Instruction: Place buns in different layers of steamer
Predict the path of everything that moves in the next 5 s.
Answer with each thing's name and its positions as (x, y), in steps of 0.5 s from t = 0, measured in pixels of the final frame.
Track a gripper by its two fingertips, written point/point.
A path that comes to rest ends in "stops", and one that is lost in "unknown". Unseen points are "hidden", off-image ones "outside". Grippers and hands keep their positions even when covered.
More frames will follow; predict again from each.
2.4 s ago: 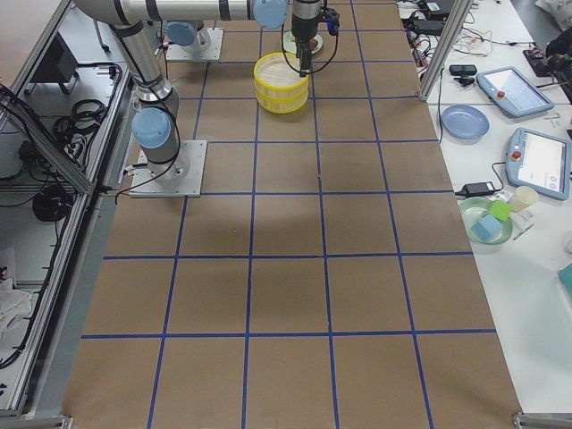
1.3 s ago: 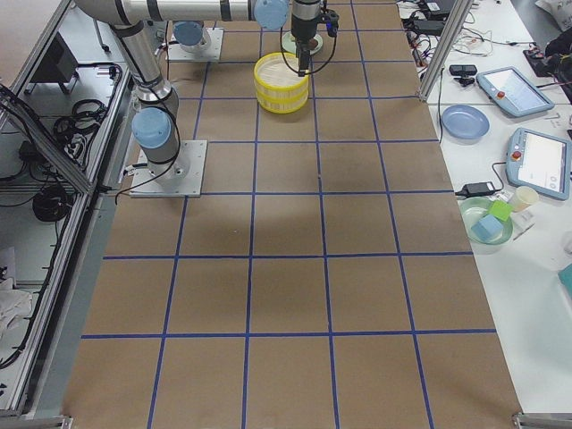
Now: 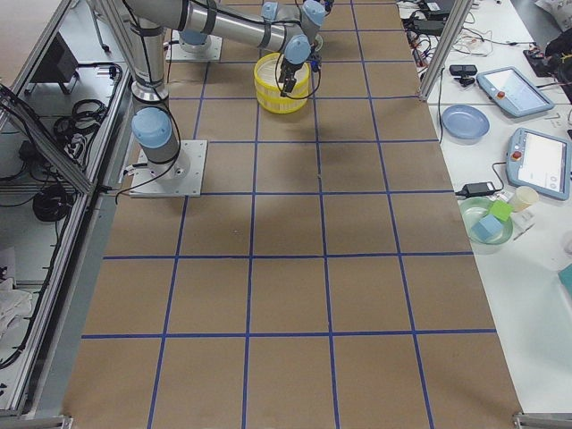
yellow steamer layer with white liner: (281, 76) (283, 73) (285, 71) (290, 74) (295, 78) (299, 80) (299, 80) (298, 79) (298, 78) (297, 77) (292, 75)
robot's left gripper: (300, 25)/(299, 34) (296, 29)/(296, 39) (294, 33)/(293, 40) (296, 36)/(296, 37) (303, 22)/(303, 23) (298, 28)/(298, 29) (281, 54)/(281, 55) (277, 67)/(277, 68) (276, 64)/(277, 71) (282, 54)/(283, 64) (303, 25)/(301, 35)
robot's right gripper: (280, 83)/(282, 97) (280, 90)/(281, 94) (287, 88)/(288, 89) (302, 86)/(302, 88) (305, 97)/(305, 98) (303, 97)/(304, 99) (303, 97)/(303, 99) (303, 97)/(303, 98) (302, 97)/(302, 98) (302, 96)/(302, 97) (295, 88)/(295, 90)

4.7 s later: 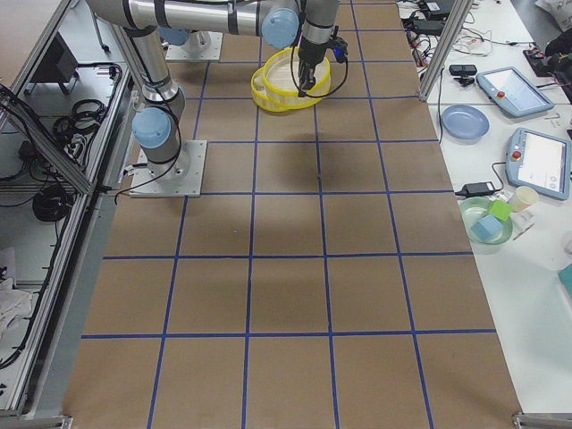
yellow steamer layer with white liner: (297, 76) (290, 75) (283, 74) (277, 73) stops
robot's left gripper: (290, 44)/(290, 55) (309, 21)/(305, 29) (318, 29)/(313, 37) (312, 39)/(307, 46) (310, 39)/(306, 47) (309, 43)/(308, 45) (311, 35)/(311, 36) (304, 21)/(304, 22) (285, 37)/(285, 39) (275, 56)/(275, 58) (276, 61)/(276, 63)
robot's right gripper: (301, 95)/(301, 96) (291, 85)/(291, 86) (283, 85)/(284, 86) (282, 87)/(283, 88) (281, 89)/(282, 90) (280, 90)/(281, 91) (295, 68)/(301, 78) (302, 45)/(306, 60) (301, 45)/(304, 62) stops

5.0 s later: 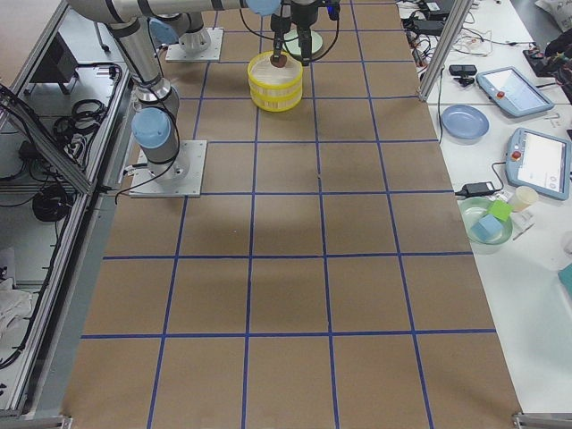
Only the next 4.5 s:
brown bun: (278, 61) (273, 69) stops
robot's left gripper: (276, 61)/(276, 62) (278, 58)/(277, 65) (283, 48)/(282, 60) (299, 21)/(298, 31) outside/(304, 2) outside outside outside outside outside

